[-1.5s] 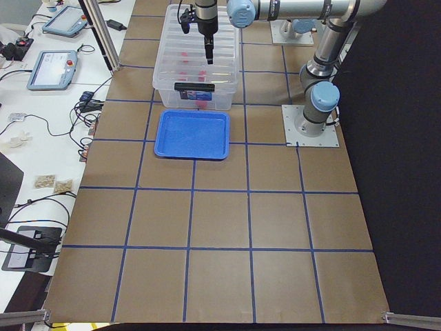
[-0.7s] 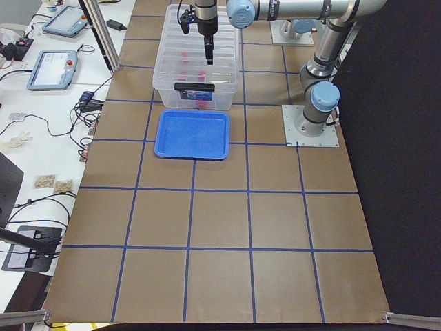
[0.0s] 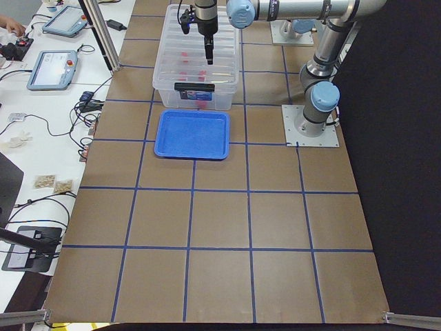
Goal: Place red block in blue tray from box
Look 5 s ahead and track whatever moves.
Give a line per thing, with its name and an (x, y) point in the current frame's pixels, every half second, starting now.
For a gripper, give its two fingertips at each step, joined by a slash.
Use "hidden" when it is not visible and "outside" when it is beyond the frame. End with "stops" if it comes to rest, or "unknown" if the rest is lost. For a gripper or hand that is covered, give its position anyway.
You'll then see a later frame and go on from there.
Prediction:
clear plastic box lid: (199, 42) (199, 42) (199, 42) (199, 41) (199, 37) (200, 32) (200, 26) (201, 20) (202, 15) (202, 12) (202, 11)
robot's left gripper: (211, 65)/(211, 50) (210, 65)/(211, 51) (207, 63)/(207, 49) (206, 65)/(206, 50) (204, 64)/(204, 49) (204, 65)/(204, 50) (203, 66)/(203, 51) (203, 68)/(203, 53) (200, 68)/(202, 54) (198, 72)/(201, 59) (200, 80)/(202, 68)
robot's right gripper: outside (199, 3)/outside (201, 10)/(202, 1) (202, 13)/(203, 4) (202, 10)/(202, 1) (202, 5)/outside (203, 0)/outside outside outside outside outside

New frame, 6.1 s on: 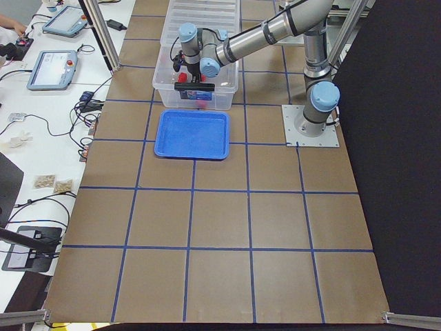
red block: hidden hidden hidden hidden hidden hidden (188, 68) (189, 93) (190, 118) (190, 132) (190, 135)
robot's left gripper: (199, 92)/(201, 81) (201, 96)/(203, 85) (202, 97)/(204, 87) (203, 95)/(203, 91) (199, 88)/(199, 85) (195, 70)/(195, 66) (189, 74)/(188, 69) (190, 109)/(190, 104) (191, 127)/(191, 122) (193, 135)/(193, 130) (192, 139)/(193, 134)

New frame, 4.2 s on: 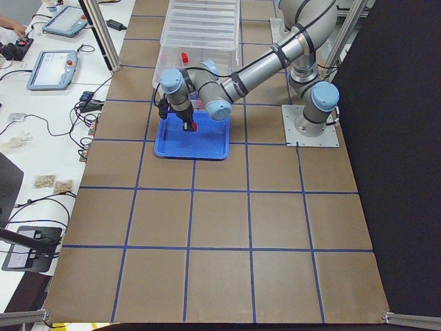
red block: (190, 126) (190, 134) stops
robot's left gripper: (192, 130)/(192, 125) (192, 137)/(193, 133) (192, 140)/(193, 133) (190, 138)/(191, 123) (186, 107)/(186, 90) (195, 71)/(197, 55) (208, 62)/(210, 46) stops

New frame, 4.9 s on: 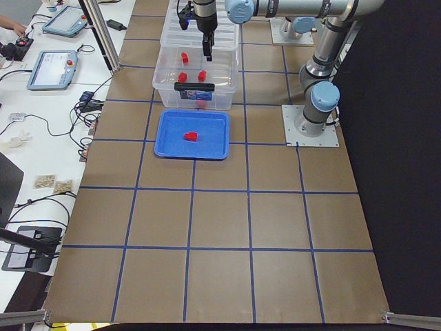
clear plastic box lid: (202, 11) (202, 11) (202, 11) (202, 11) (202, 11) (202, 12) (202, 16) (201, 20) (201, 29) (200, 34) (199, 39)
robot's right gripper: outside outside outside outside outside outside outside outside outside (209, 1)/outside (209, 3)/outside

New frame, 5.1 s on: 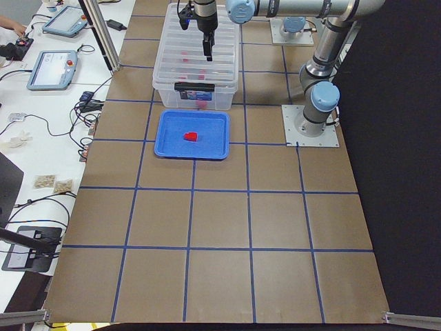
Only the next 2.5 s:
robot's right gripper: (209, 4)/outside (207, 1)/outside outside outside outside outside

